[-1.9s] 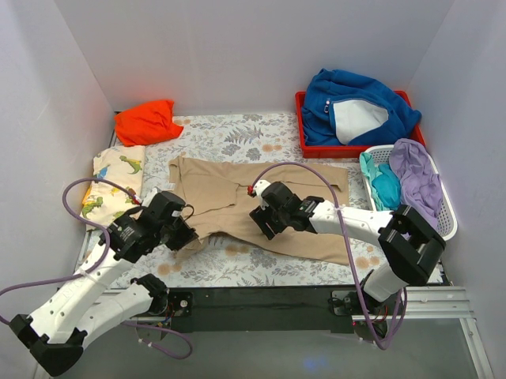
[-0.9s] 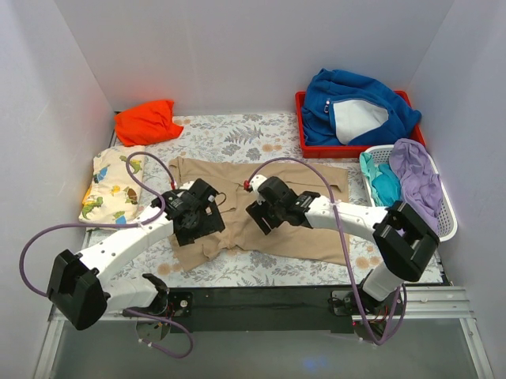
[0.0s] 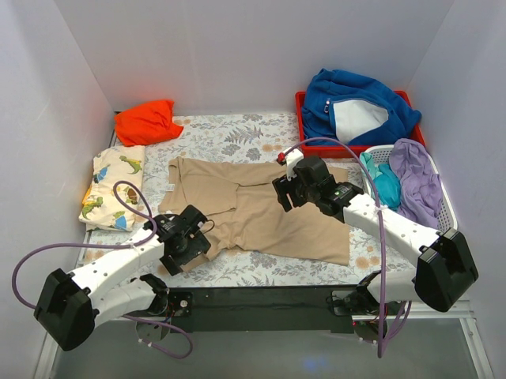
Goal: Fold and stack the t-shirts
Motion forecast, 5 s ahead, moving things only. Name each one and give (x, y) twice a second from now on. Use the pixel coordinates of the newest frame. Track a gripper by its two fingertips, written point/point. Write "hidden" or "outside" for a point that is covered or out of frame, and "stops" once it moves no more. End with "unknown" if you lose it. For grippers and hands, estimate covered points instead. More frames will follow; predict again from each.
robot's left gripper: (181, 270)/(204, 252) (179, 273)/(199, 257) (181, 272)/(193, 262) (188, 264)/(190, 263) (192, 247)/(194, 245) (183, 244)/(185, 242) (175, 249)/(178, 247) (174, 249)/(177, 247) (173, 248)/(176, 246) (172, 246)/(175, 244) (171, 239)/(174, 237)
robot's right gripper: (279, 199)/(295, 188) (278, 200)/(294, 189) (278, 200)/(294, 189) (280, 202)/(296, 191) (296, 221)/(315, 217) (312, 243)/(331, 248) (332, 257)/(351, 263) (338, 256)/(355, 262) (334, 254)/(348, 259) (335, 256)/(335, 256) (332, 247)/(332, 247)

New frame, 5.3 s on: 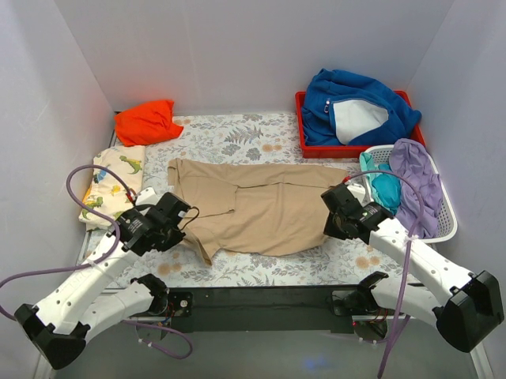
tan t-shirt: (256, 208) (256, 204) (256, 199) (256, 195) stops
robot's left gripper: (173, 240)/(176, 237) (180, 232)/(183, 230) (172, 215)/(175, 213) (176, 201)/(180, 200) (173, 187)/(177, 186) (169, 180)/(173, 179) (189, 177)/(193, 176) (208, 198)/(213, 197) (204, 204)/(216, 200) (207, 192)/(210, 191) (194, 194)/(207, 191)
robot's right gripper: (330, 232)/(330, 232) (341, 222)/(341, 222) (345, 209)/(345, 209) (338, 198)/(338, 198) (339, 200)/(339, 200) (336, 191)/(336, 191) (325, 178)/(347, 176) (307, 196)/(325, 194) (301, 197)/(318, 195) (298, 204)/(316, 202) (309, 201)/(329, 198)

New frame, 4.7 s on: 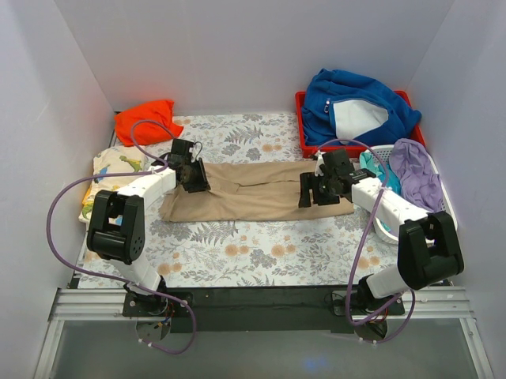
tan t-shirt: (256, 192) (256, 192) (256, 192) (256, 192) (256, 193) (254, 193) (254, 193) (254, 193) (256, 190) (245, 196) (242, 205)
robot's left gripper: (204, 189)/(209, 188) (194, 194)/(207, 191) (192, 198)/(205, 195) (192, 199)/(205, 196) (192, 199)/(204, 196) (189, 199)/(201, 195) (194, 184)/(206, 179) (200, 197)/(211, 191) (204, 178)/(215, 173) (212, 164)/(222, 161) (228, 150)/(237, 147)
robot's right gripper: (300, 205)/(317, 203) (314, 195)/(334, 192) (326, 203)/(347, 200) (332, 204)/(354, 202) (336, 211)/(358, 210) (339, 210)/(362, 210) (312, 190)/(332, 187) (311, 191)/(331, 188) (305, 208)/(325, 205) (267, 245)/(284, 235) (235, 279)/(248, 263)

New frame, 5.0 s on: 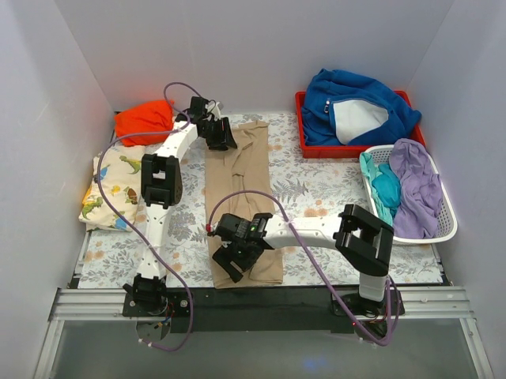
robot's left gripper: (228, 150)/(237, 147) (229, 148)/(238, 146) (224, 224)/(234, 220) (222, 265)/(233, 261) (212, 268)/(223, 264) (220, 273)/(235, 273) (216, 276)/(230, 276) (213, 276)/(222, 277) (214, 280)/(217, 280) (213, 278)/(223, 279) (218, 278)/(221, 278)
robot's right gripper: (235, 279)/(248, 263) (250, 209)/(269, 195) (265, 211)/(283, 200) (252, 214)/(269, 204) (254, 216)/(270, 206) (254, 217)/(270, 207) (255, 219)/(272, 209) (259, 229)/(273, 221) stops

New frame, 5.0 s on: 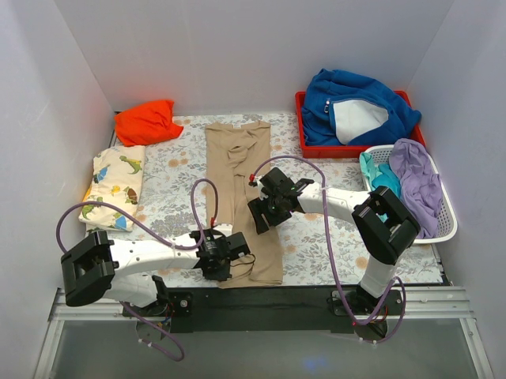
robot's left gripper: (219, 278)/(221, 278) (205, 285)/(207, 286) (198, 280)/(208, 280) (194, 256)/(221, 250) (178, 254)/(205, 247) (177, 255)/(204, 248) (177, 256)/(204, 249) (183, 256)/(211, 250) (196, 285)/(224, 278) (202, 289)/(228, 281) (204, 282)/(228, 275)
robot's right gripper: (257, 232)/(271, 224) (256, 232)/(270, 224) (258, 233)/(272, 225) (243, 232)/(256, 223) (226, 228)/(238, 222) (230, 230)/(235, 228) (243, 225)/(243, 225) (251, 219)/(262, 213) (279, 246)/(292, 241) (279, 276)/(291, 273) (273, 276)/(285, 275)

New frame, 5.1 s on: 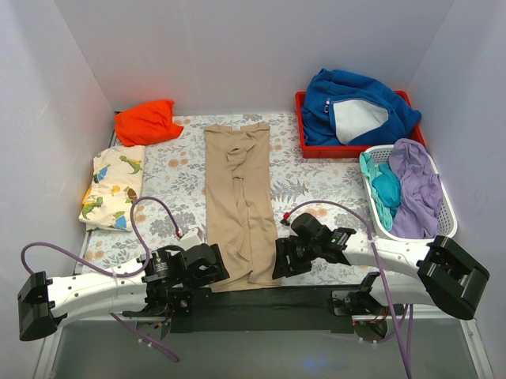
tan t-shirt: (241, 207) (241, 207) (241, 211) (241, 214) (240, 203) (238, 191) (238, 185) stops
robot's left gripper: (204, 282)/(228, 275) (214, 280)/(222, 278) (219, 288)/(221, 288) (220, 290)/(223, 289) (219, 260)/(221, 259) (212, 219)/(215, 218) (210, 195)/(217, 193) (199, 192)/(219, 185) (217, 208)/(234, 203) (220, 208)/(236, 203) (209, 198)/(227, 193)
robot's right gripper: (273, 276)/(285, 275) (269, 279)/(276, 278) (281, 280)/(281, 280) (281, 281)/(281, 281) (267, 245)/(267, 245) (265, 208)/(265, 208) (262, 194)/(263, 193) (269, 175)/(277, 172) (255, 199)/(261, 197) (257, 209)/(263, 207) (257, 191)/(263, 189)

